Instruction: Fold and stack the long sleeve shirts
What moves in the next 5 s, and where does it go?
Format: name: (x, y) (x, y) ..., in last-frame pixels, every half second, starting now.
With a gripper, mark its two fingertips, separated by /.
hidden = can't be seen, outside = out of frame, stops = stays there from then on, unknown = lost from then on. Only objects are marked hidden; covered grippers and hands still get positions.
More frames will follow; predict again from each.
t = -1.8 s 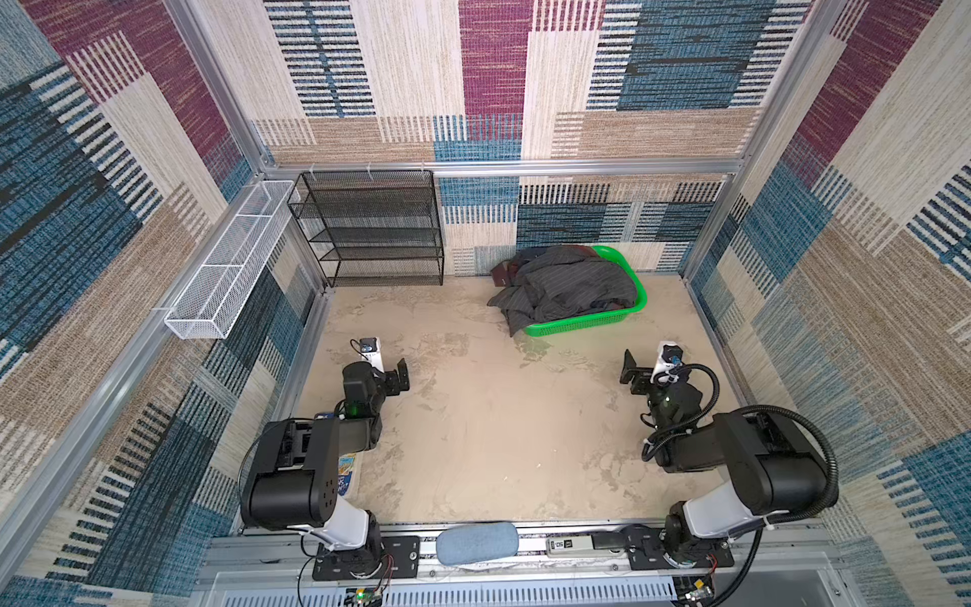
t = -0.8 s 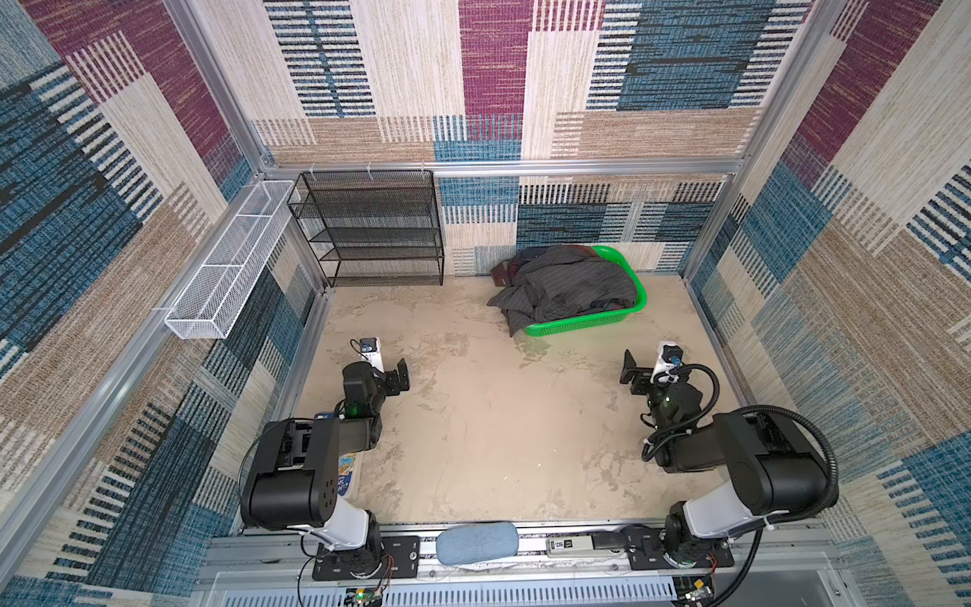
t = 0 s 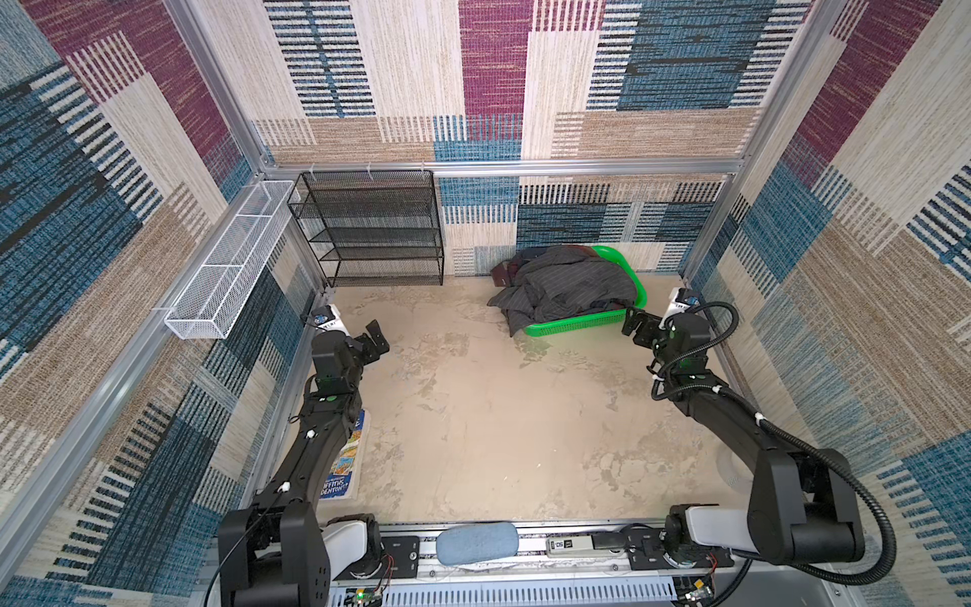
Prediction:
dark grey pinstriped shirt: (563, 287) (563, 287) (561, 287) (559, 287) (552, 295) (534, 318) (516, 342) (502, 361) stops
left gripper: (375, 320)/(388, 348) (404, 337)/(414, 361) (413, 341)/(423, 366) (419, 344)/(429, 370) (415, 341)/(426, 368) (412, 338)/(423, 366) (409, 336)/(420, 363) (417, 332)/(426, 359) (469, 325)/(473, 349) (512, 319)/(511, 342) (512, 319)/(510, 338)
right gripper: (630, 308)/(622, 332) (610, 272)/(601, 294) (589, 271)/(583, 289) (568, 273)/(565, 287) (546, 294)/(545, 304) (522, 335)/(526, 351) (498, 377)/(507, 398) (488, 404)/(500, 429) (530, 373)/(540, 398) (563, 348)/(571, 372) (564, 341)/(571, 365)

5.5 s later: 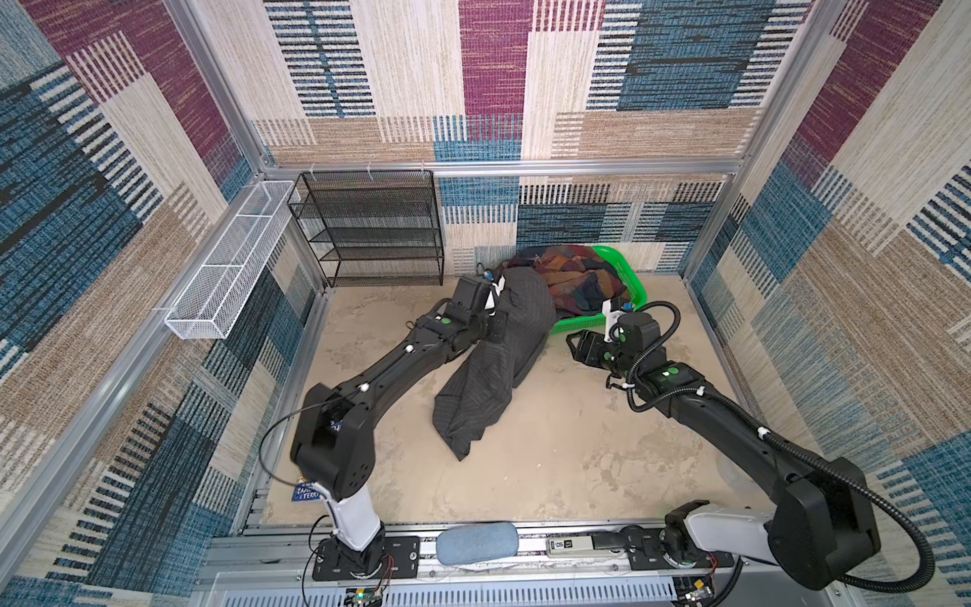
dark grey pinstriped shirt: (495, 360) (470, 368) (446, 377) (427, 384) (428, 387) (429, 388) (429, 388) (429, 389) (428, 390) (424, 381) (421, 382)
green plastic basket: (580, 290) (580, 290) (580, 290) (580, 290) (582, 290) (599, 290) (640, 290) (649, 290) stops
red and brown plaid shirt: (566, 279) (566, 279) (566, 279) (566, 279) (568, 279) (586, 279) (629, 278) (637, 278) stops
left gripper: (504, 316)/(502, 326) (475, 328)/(475, 339) (446, 341)/(448, 351) (423, 348)/(427, 361) (423, 334)/(429, 358) (423, 328)/(430, 358) (422, 332)/(430, 361) (419, 342)/(427, 369) (416, 354)/(423, 379) (418, 361)/(425, 386) (405, 354)/(414, 379)
right gripper: (569, 335)/(575, 360) (556, 322)/(560, 346) (544, 309)/(546, 331) (532, 299)/(532, 320) (519, 297)/(519, 317) (528, 293)/(528, 312) (568, 284)/(568, 302) (527, 314)/(528, 331) (464, 354)/(467, 369) (432, 323)/(437, 334) (438, 346)/(444, 365)

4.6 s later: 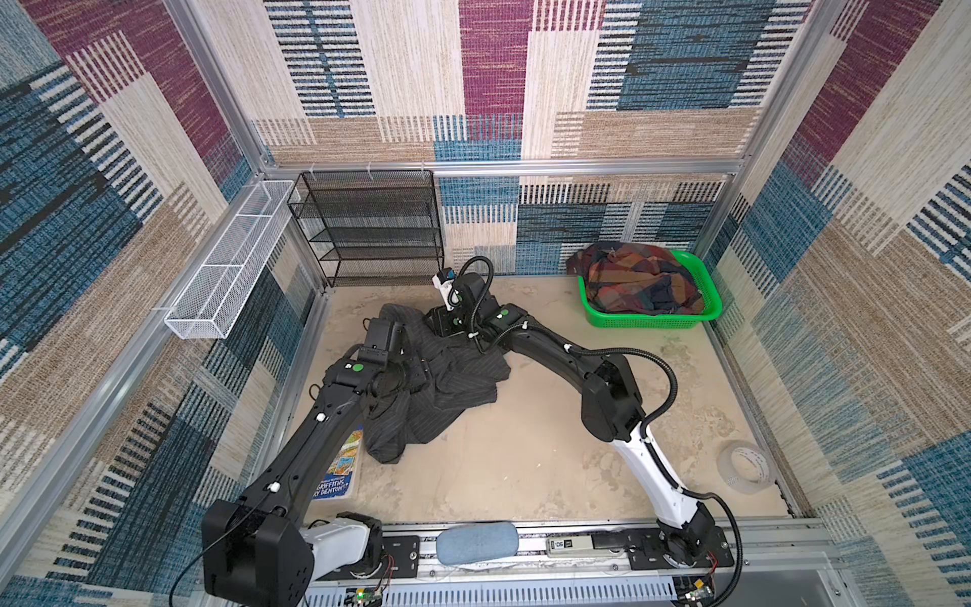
dark grey pinstriped shirt: (423, 379) (420, 382) (420, 382) (420, 382) (420, 382) (420, 382) (420, 382) (432, 375) (467, 380) (502, 385) (516, 387)
left gripper: (419, 361)/(425, 385) (402, 352)/(411, 378) (401, 355)/(409, 381) (400, 357)/(407, 382) (398, 358)/(406, 383) (396, 359)/(405, 385) (394, 361)/(404, 387) (394, 341)/(405, 367) (416, 341)/(425, 367) (437, 341)/(446, 366) (449, 338)/(456, 363)
right gripper: (426, 316)/(431, 326) (442, 354)/(448, 375) (437, 360)/(442, 383) (435, 367)/(439, 387) (431, 363)/(435, 378) (426, 350)/(430, 363) (422, 337)/(425, 348) (449, 311)/(454, 322) (495, 326)/(497, 341) (541, 341)/(541, 361) (555, 368)/(555, 389)

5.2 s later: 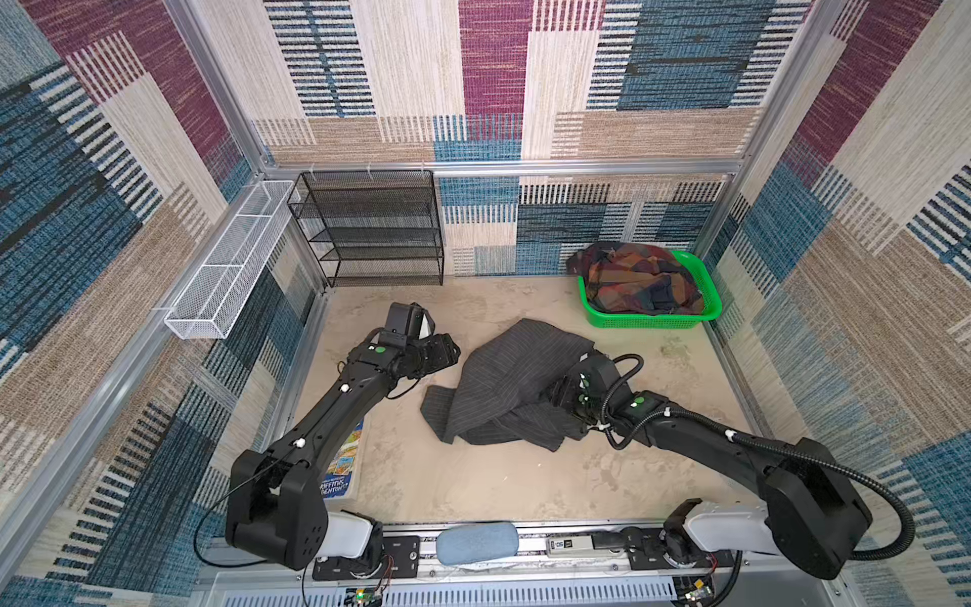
dark grey pinstriped shirt: (516, 387) (516, 387) (516, 387) (514, 386) (512, 385) (514, 383) (517, 379) (496, 361) (476, 334) (456, 306) (457, 334)
left gripper: (451, 335)/(458, 361) (446, 337)/(454, 363) (442, 340)/(449, 366) (437, 353)/(444, 379) (430, 376)/(435, 400) (429, 397)/(431, 413) (435, 401)/(434, 408) (417, 323)/(419, 332) (371, 277)/(373, 286) (325, 231)/(328, 240) (398, 282)/(399, 291)
right gripper: (552, 381)/(552, 402) (555, 375)/(557, 395) (554, 373)/(557, 392) (553, 365)/(556, 377) (556, 346)/(558, 355) (562, 317)/(564, 326) (567, 310)/(569, 319) (566, 287)/(567, 296) (553, 249)/(555, 258) (541, 211)/(543, 220) (546, 261)/(548, 270)

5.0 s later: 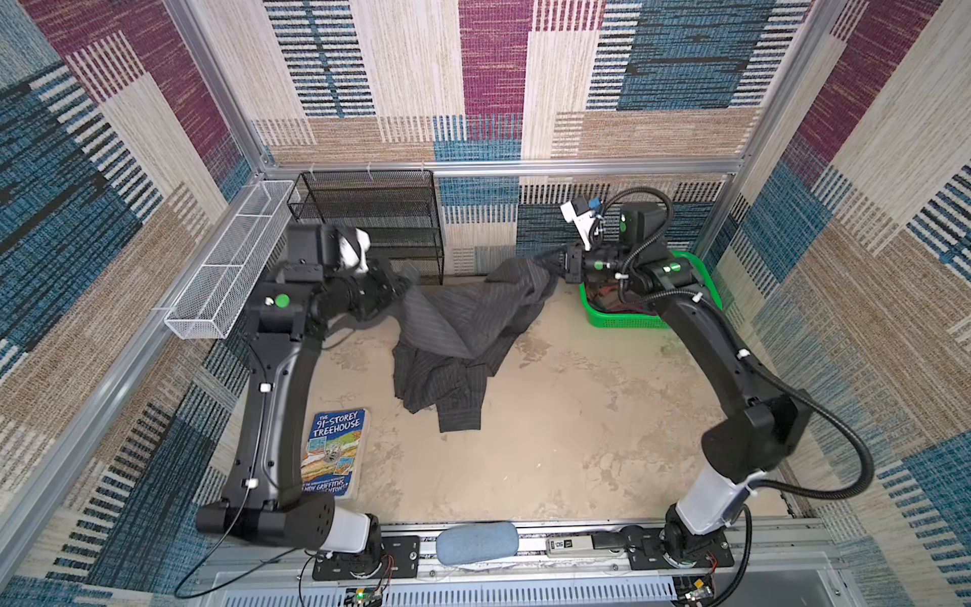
dark grey pinstriped shirt: (457, 334) (506, 377) (509, 384) (505, 387) (505, 387) (507, 385) (512, 382) (518, 384) (521, 384) (517, 377) (512, 373)
left gripper: (398, 282)/(399, 291) (481, 393)/(481, 404) (503, 381)/(502, 398) (440, 356)/(439, 375) (419, 360)/(415, 375) (412, 353)/(414, 366) (413, 346)/(420, 364) (426, 365)/(428, 378) (437, 377)/(434, 386) (436, 358)/(434, 367) (431, 351)/(430, 360)
right gripper: (546, 261)/(548, 270) (588, 328)/(590, 340) (574, 343)/(579, 364) (538, 391)/(541, 414) (540, 418)/(541, 436) (559, 411)/(560, 421) (579, 388)/(581, 397) (579, 381)/(580, 391) (578, 374)/(579, 386) (576, 362)/(577, 379) (569, 361)/(571, 381)

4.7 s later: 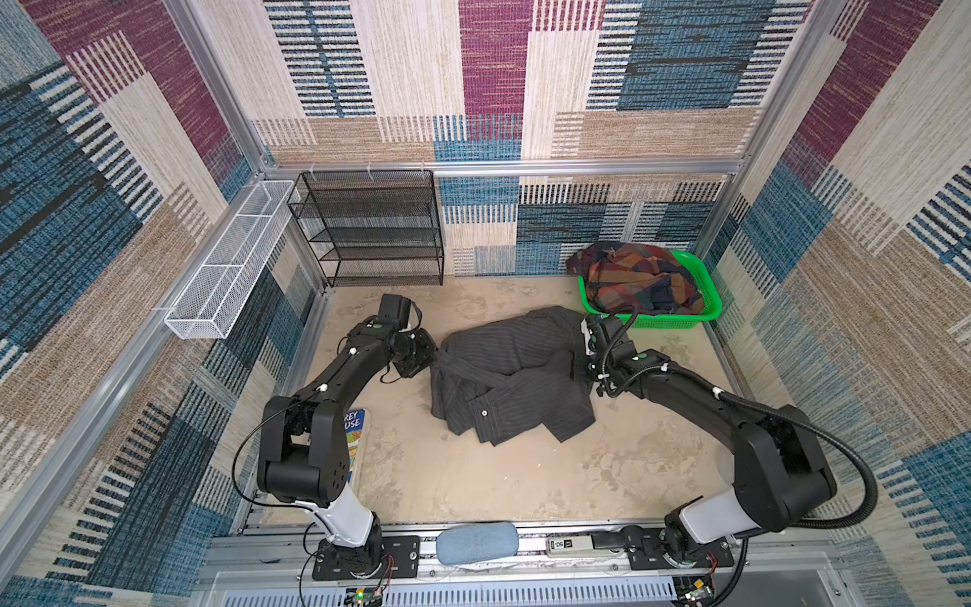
dark grey pinstriped shirt: (516, 375) (509, 371) (502, 368) (495, 364) (495, 364) (495, 364) (495, 362) (494, 359) (494, 361) (496, 369) (496, 369)
left gripper: (435, 351)/(434, 360) (429, 351)/(428, 360) (422, 351)/(422, 360) (416, 351)/(416, 360) (418, 354)/(418, 363) (420, 358)/(420, 368) (420, 360)/(420, 369) (420, 360)/(420, 369) (421, 354)/(421, 363) (423, 342)/(423, 351) (423, 346)/(423, 355)
right gripper: (575, 357)/(577, 376) (564, 364)/(567, 384) (554, 371)/(557, 393) (543, 378)/(548, 401) (493, 382)/(498, 404) (482, 377)/(486, 390) (490, 373)/(494, 382) (504, 366)/(506, 375) (506, 370)/(508, 383) (490, 378)/(495, 399) (479, 375)/(483, 393)

